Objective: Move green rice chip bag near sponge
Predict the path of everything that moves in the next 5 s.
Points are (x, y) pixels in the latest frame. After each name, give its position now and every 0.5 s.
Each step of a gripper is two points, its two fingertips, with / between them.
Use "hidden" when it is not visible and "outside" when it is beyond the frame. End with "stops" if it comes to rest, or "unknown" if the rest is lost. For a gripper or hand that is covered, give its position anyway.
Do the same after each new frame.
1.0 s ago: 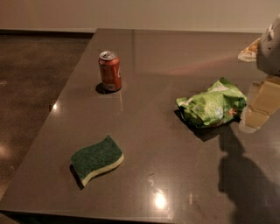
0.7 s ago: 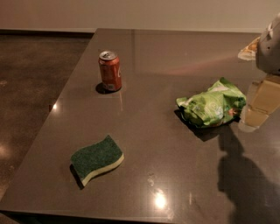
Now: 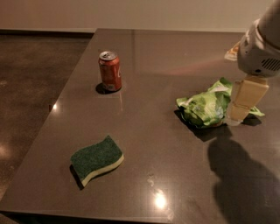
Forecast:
green rice chip bag: (217, 105) (217, 105) (217, 105) (217, 106) (217, 107) (209, 110) (196, 115) (176, 127) (158, 137) (148, 135) (146, 137)
robot gripper: (231, 123)/(227, 57) (227, 122)/(215, 63) (224, 122)/(203, 68) (223, 126)/(198, 80) (216, 124)/(199, 94) (205, 125)/(195, 100) (190, 128)/(184, 104) (171, 142)/(163, 116) (153, 152)/(144, 126) (142, 149)/(135, 123) (148, 153)/(129, 112)

